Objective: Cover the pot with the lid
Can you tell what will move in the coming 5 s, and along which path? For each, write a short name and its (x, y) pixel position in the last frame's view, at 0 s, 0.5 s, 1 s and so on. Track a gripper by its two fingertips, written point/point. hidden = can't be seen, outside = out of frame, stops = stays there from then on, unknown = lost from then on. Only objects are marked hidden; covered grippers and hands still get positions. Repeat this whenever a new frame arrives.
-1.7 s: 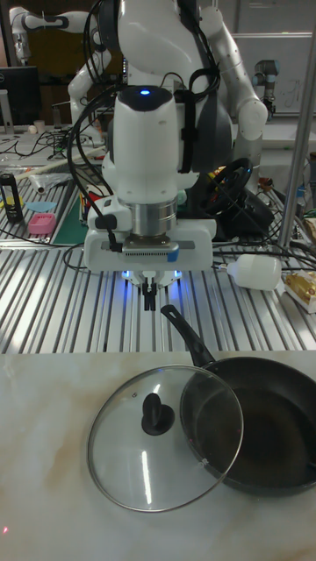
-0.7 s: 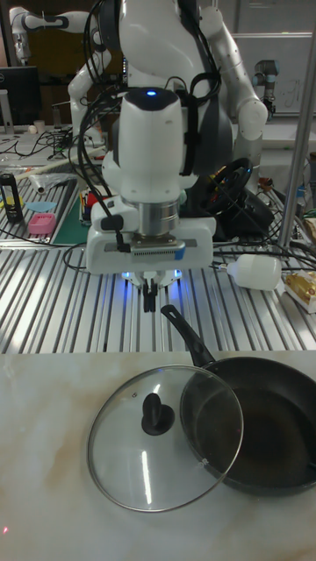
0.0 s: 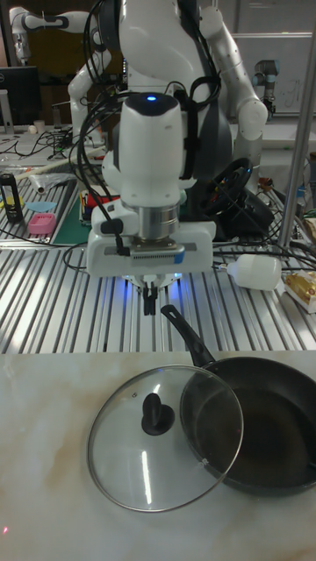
robot gripper: (147, 314)/(153, 314) (146, 318)/(152, 318) (145, 322)/(151, 322) (143, 325)/(149, 325) (139, 328)/(145, 328) (136, 331)/(141, 330) (135, 331)/(141, 331) (135, 331)/(141, 331) (138, 344)/(144, 343) (141, 356)/(148, 355) (129, 383)/(135, 382)

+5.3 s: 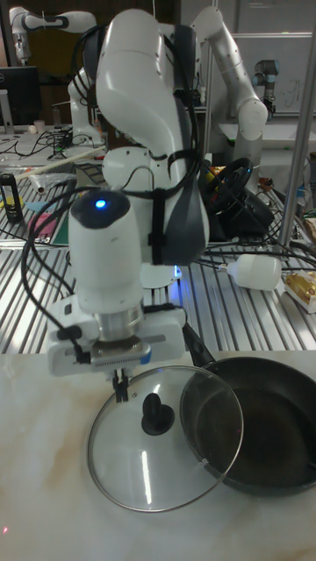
robot gripper: (119, 402)/(125, 401) (122, 413)/(128, 412) (124, 424)/(131, 422) (123, 426)/(136, 422) (119, 425)/(143, 418) (115, 425)/(151, 415) (111, 424)/(158, 411) (111, 423)/(164, 408) (122, 416)/(173, 403) (132, 409)/(183, 398) (130, 414)/(181, 402)

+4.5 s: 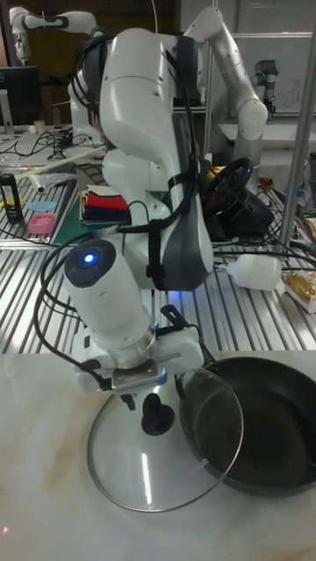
glass lid with black knob: (165, 438) (165, 438) (165, 438) (165, 438) (165, 438) (165, 438) (165, 438) (163, 439) (162, 439) (171, 432) (186, 421)
robot gripper: (132, 409)/(183, 398) (130, 414)/(181, 402) (127, 418)/(179, 406) (128, 419)/(179, 408) (128, 421)/(179, 410) (129, 422)/(180, 412) (127, 423)/(178, 412) (140, 420)/(166, 415) (142, 420)/(163, 415) (153, 412)/(174, 408) (170, 398)/(191, 395)

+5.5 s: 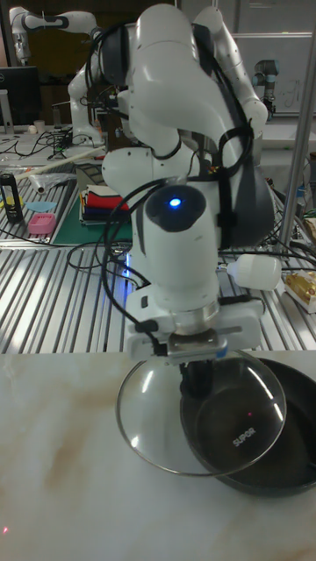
glass lid with black knob: (201, 410) (219, 402) (223, 403) (229, 403) (242, 403) (255, 402) (263, 404) (264, 411) (265, 415) stops
robot gripper: (188, 385)/(209, 383) (207, 377)/(229, 376) (213, 378)/(234, 378) (220, 379)/(241, 379) (232, 379)/(254, 379) (244, 379)/(267, 379) (252, 381)/(275, 381) (255, 387)/(276, 388) (256, 391)/(278, 392) (257, 391)/(279, 393) (258, 391)/(280, 393)

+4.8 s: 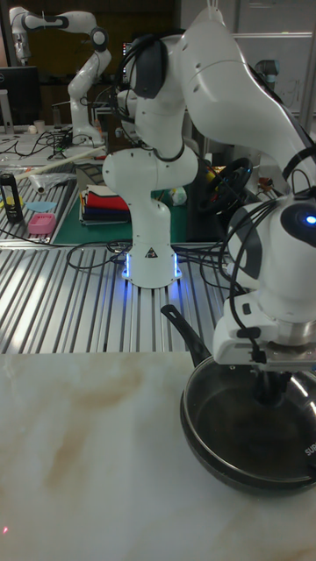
glass lid with black knob: (267, 416) (266, 417) (265, 416) (264, 418) (264, 419) (263, 421) stops
robot gripper: (258, 391)/(280, 393) (257, 391)/(279, 393) (256, 392)/(278, 394) (255, 394)/(277, 396) (255, 395)/(277, 397) (254, 396)/(276, 398) (254, 398)/(276, 400) stops

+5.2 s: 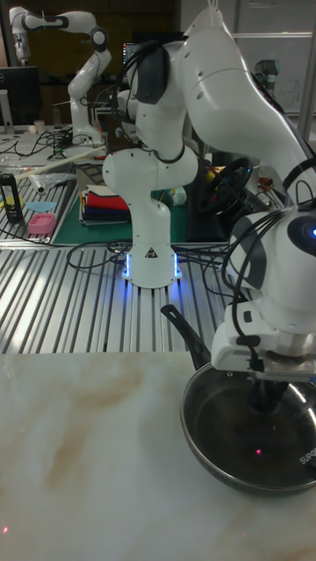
robot gripper: (254, 398)/(276, 401) (248, 398)/(284, 401) (241, 397)/(292, 402) (240, 392)/(294, 395) (236, 381)/(292, 384) (218, 365)/(276, 367) (209, 357)/(259, 359) (199, 349)/(242, 351) (189, 342)/(225, 342) (180, 334)/(208, 334) (170, 326)/(191, 326)

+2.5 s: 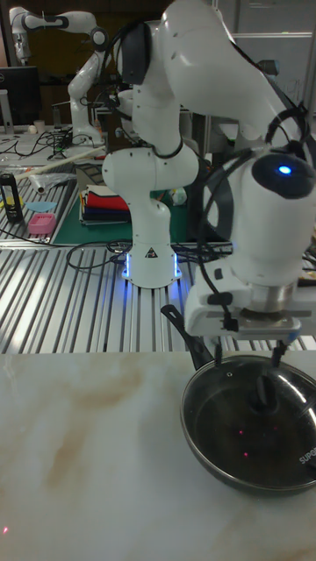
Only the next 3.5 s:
robot gripper: (218, 365)/(276, 367) (209, 357)/(259, 359) (199, 349)/(242, 351) (189, 342)/(225, 342) (180, 334)/(208, 334) (170, 326)/(191, 326) (161, 318)/(174, 318) (151, 310)/(157, 310)

